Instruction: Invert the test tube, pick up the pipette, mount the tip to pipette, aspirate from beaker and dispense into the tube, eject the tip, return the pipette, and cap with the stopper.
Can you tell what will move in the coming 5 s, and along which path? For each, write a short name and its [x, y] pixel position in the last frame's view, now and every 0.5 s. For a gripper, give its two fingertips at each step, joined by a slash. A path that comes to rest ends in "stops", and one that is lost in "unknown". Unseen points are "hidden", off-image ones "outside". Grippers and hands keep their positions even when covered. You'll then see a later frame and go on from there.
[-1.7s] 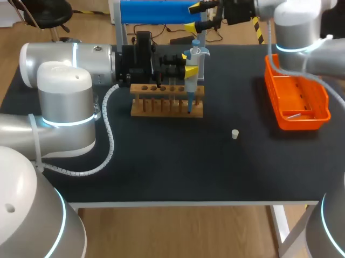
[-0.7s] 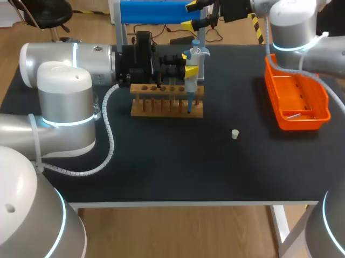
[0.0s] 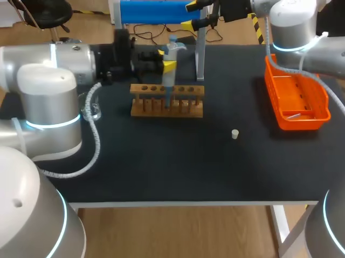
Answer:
white and blue pipette: [170, 69] [144, 54] [117, 39] [115, 31] [119, 26] [124, 20] hidden hidden hidden hidden hidden
robot's left gripper: [172, 56]/[175, 62] [126, 40]/[130, 44] [113, 27]/[118, 30] [114, 22]/[120, 24] [113, 15]/[119, 16] [123, 8]/[129, 9] [123, 5]/[129, 6] [121, 5]/[128, 6] [123, 8]/[129, 8] [124, 9]/[131, 10] [125, 10]/[133, 11]

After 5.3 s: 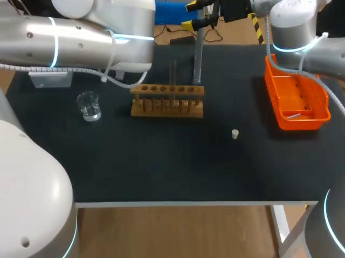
robot's left gripper: [121, 12]/[139, 13] [122, 9]/[146, 10] [121, 1]/[146, 4] outside/[154, 6] [138, 18]/[156, 31] [142, 33]/[154, 48] [153, 43]/[161, 59] [158, 48]/[165, 63] [162, 53]/[170, 68] [166, 61]/[176, 77] [171, 65]/[181, 82]

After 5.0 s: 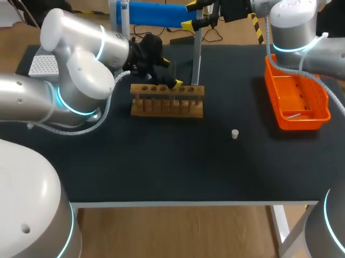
robot's right gripper: [180, 26]/[184, 10] [180, 26]/[184, 10] [180, 26]/[184, 10] [180, 26]/[184, 10] [180, 26]/[184, 10] [180, 26]/[184, 10] [180, 26]/[184, 10] [180, 26]/[184, 10] [206, 33]/[208, 15] [240, 69]/[239, 50] [242, 76]/[241, 56]

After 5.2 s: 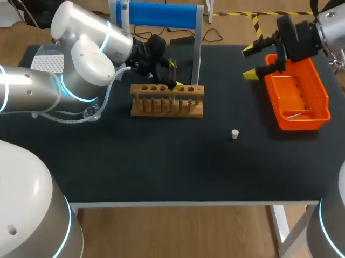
robot's right gripper: [242, 76]/[241, 56] [254, 104]/[253, 84] [255, 128]/[258, 109] [246, 138]/[253, 119] [242, 137]/[247, 124] [237, 139]/[242, 126] [233, 142]/[240, 128] [232, 141]/[238, 130] [231, 140]/[236, 129] stops

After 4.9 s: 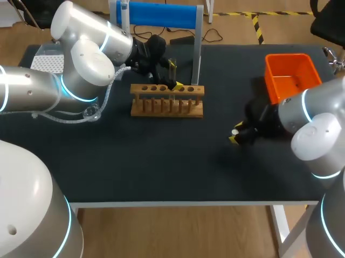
small white stopper: [235, 134] [235, 134] [234, 133] [232, 128] [226, 106] [223, 78] [225, 76] [215, 70] [191, 60] [178, 58] [175, 56]
robot's right gripper: [229, 140]/[234, 130] [230, 139]/[234, 131] [231, 137]/[233, 134] [229, 132]/[231, 129] [223, 108]/[224, 104] [220, 81]/[222, 77] [224, 78]/[225, 74] [214, 74]/[215, 71] [186, 63]/[187, 60] [175, 60]/[176, 57] [173, 58]/[174, 55]

